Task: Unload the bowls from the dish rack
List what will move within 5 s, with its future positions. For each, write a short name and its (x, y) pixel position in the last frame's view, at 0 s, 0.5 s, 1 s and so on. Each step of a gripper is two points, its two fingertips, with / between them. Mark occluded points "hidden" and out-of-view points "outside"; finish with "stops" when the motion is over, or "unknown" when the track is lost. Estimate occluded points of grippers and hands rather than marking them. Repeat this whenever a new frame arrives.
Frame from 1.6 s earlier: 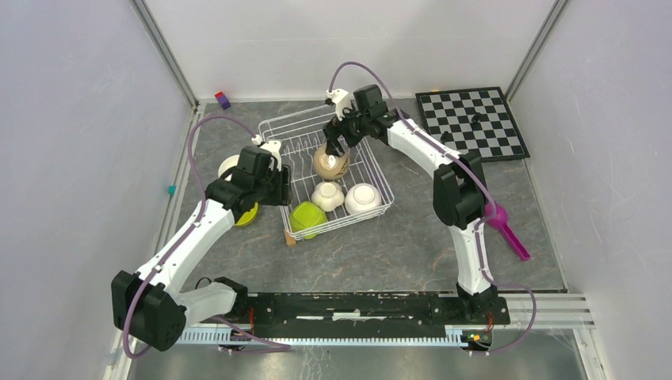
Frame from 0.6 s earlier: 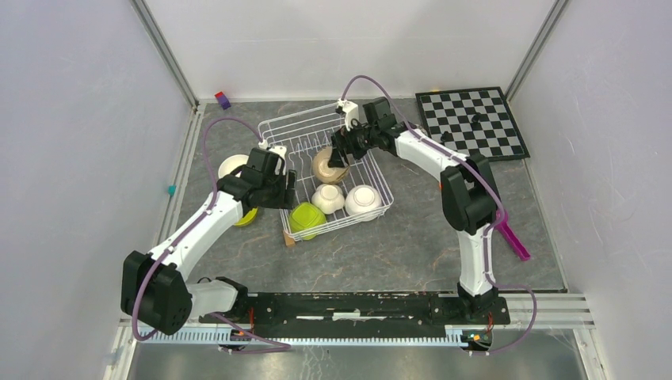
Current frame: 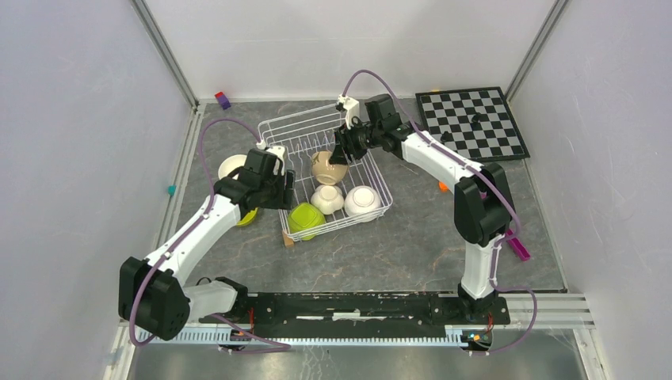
tan round bowl: (329, 167) (334, 170) (340, 173) (346, 175) (347, 170) (352, 157) hidden (423, 166) (419, 175) (417, 183) (418, 182)
robot's right gripper: (329, 162)/(338, 154) (327, 168)/(335, 159) (325, 178)/(331, 168) (329, 184)/(330, 181) (333, 178)/(334, 177) (339, 163)/(340, 162) (384, 158)/(386, 156) (404, 173)/(406, 172) (403, 185)/(406, 184) (404, 189)/(406, 188) (403, 181)/(413, 177)

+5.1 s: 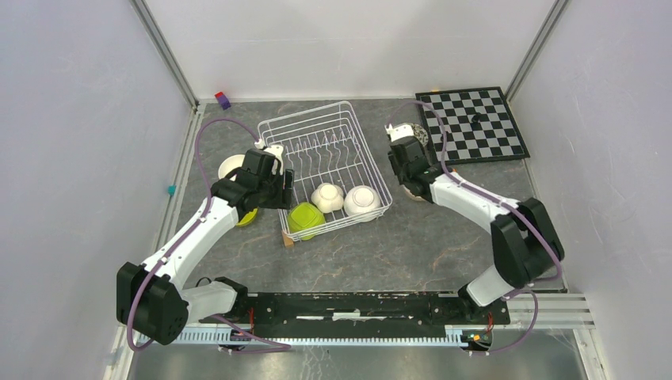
robot's left gripper: (272, 199)/(293, 201) (272, 199)/(293, 201) (272, 199)/(294, 201) (268, 196)/(291, 198) (269, 193)/(291, 195) (286, 190)/(307, 191) (293, 191)/(312, 189) (296, 193)/(315, 191) (298, 191)/(316, 188) (307, 195)/(326, 195) (308, 194)/(326, 195)
robot's right gripper: (404, 171)/(415, 168) (361, 170)/(373, 159) (333, 204)/(346, 182) (326, 196)/(339, 176) (335, 176)/(354, 155) (341, 179)/(359, 163) (329, 185)/(344, 174) (330, 183)/(343, 173) (329, 167)/(341, 158) (346, 171)/(360, 160) (358, 174)/(380, 158)

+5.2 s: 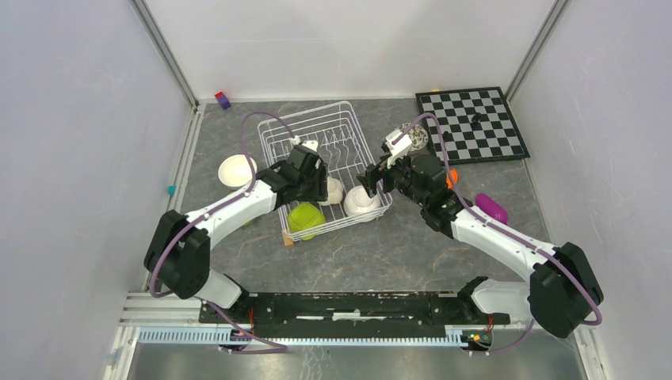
robot's left gripper: (309, 193)/(326, 194) (315, 184)/(328, 185) (315, 177)/(327, 178) (312, 174)/(325, 174) (296, 161)/(325, 159) (288, 183)/(314, 181) (290, 184)/(314, 179) (292, 184)/(314, 180) (297, 185)/(319, 181) (313, 183)/(334, 176) (328, 180)/(337, 176)
robot's right gripper: (358, 174)/(380, 158) (358, 175)/(380, 159) (359, 178)/(382, 164) (362, 178)/(386, 163) (366, 172)/(392, 161) (354, 175)/(377, 163) (332, 177)/(348, 166) (331, 182)/(343, 174) (340, 176)/(346, 171) (343, 177)/(349, 173) (347, 178)/(353, 174)

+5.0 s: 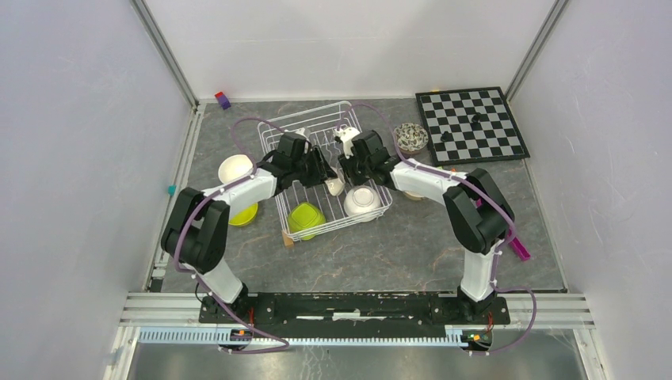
cream scalloped bowl with flower pattern: (334, 183) (338, 180) (336, 177) (327, 170) (259, 198) (243, 232) (245, 245) stops
robot's left gripper: (328, 180)/(337, 176) (339, 173)/(343, 172) (344, 167)/(345, 166) (338, 158)/(338, 158) (273, 179)/(273, 179) (252, 222)/(252, 222) (258, 232)/(258, 232) (253, 236)/(267, 227) (246, 218)/(265, 205) (257, 208)/(284, 197) (265, 212)/(291, 202)
robot's right gripper: (346, 178)/(352, 174) (353, 166)/(358, 163) (366, 157)/(373, 153) (377, 157)/(385, 153) (382, 163)/(390, 158) (383, 169)/(391, 164) (387, 172)/(396, 167) (385, 175)/(394, 170) (379, 178)/(389, 172) (363, 185)/(386, 170) (349, 197)/(368, 180)

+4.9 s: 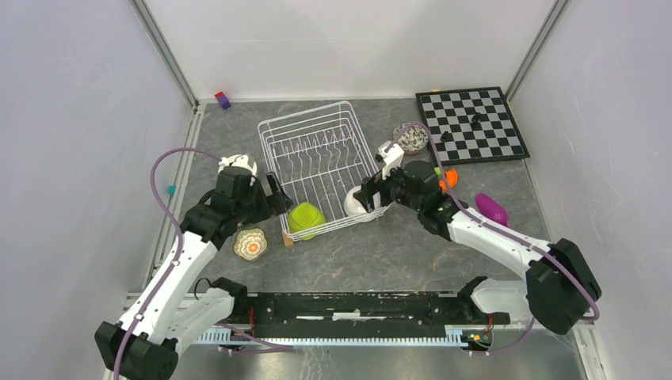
green square bowl with white interior: (307, 219) (307, 219) (307, 219) (325, 199) (326, 198) (328, 195) (328, 194) (330, 191) (331, 191) (333, 189) (336, 186)
robot's left gripper: (264, 211)/(291, 202) (266, 211)/(292, 202) (266, 211)/(291, 202) (265, 208)/(291, 200) (275, 189)/(300, 182) (293, 185)/(317, 177) (306, 185)/(329, 175) (309, 187)/(332, 177) (317, 191)/(336, 179) (326, 187)/(336, 181) (334, 178)/(340, 174)
robot's right gripper: (354, 194)/(374, 177) (326, 197)/(342, 180) (306, 211)/(319, 195) (333, 186)/(344, 177) (336, 185)/(344, 177) (341, 183)/(348, 177) (341, 183)/(348, 178) (344, 182)/(351, 177) (344, 182)/(351, 177) (346, 182)/(354, 176) (348, 180)/(359, 173)

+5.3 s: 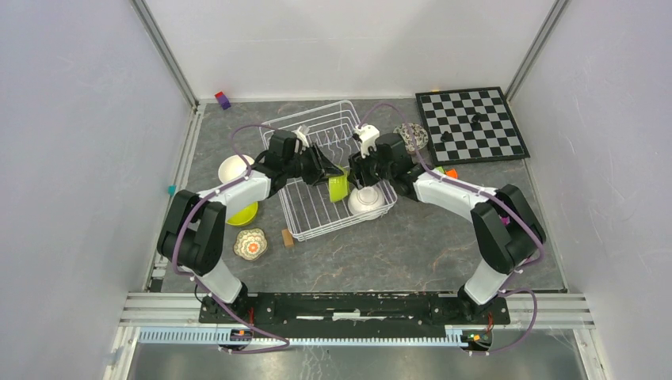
green square bowl with white interior: (338, 185) (327, 174) (313, 163) (347, 189) (382, 216) hidden (398, 236) stops
robot's left gripper: (338, 176)/(342, 173) (339, 175)/(339, 175) (320, 161)/(320, 161) (345, 192)/(345, 192) (389, 234)/(389, 234) (405, 243)/(405, 243) (401, 243)/(405, 249) (399, 234)/(410, 250) (382, 206)/(401, 224) (320, 174)/(345, 181) (310, 177)/(336, 181)
robot's right gripper: (348, 178)/(360, 170) (351, 172)/(363, 164) (375, 167)/(392, 157) (400, 161)/(433, 151) (436, 162)/(472, 162) (451, 165)/(489, 169) (455, 166)/(491, 172) (454, 166)/(491, 172) (451, 168)/(487, 174) (431, 172)/(466, 172) (378, 185)/(397, 174)

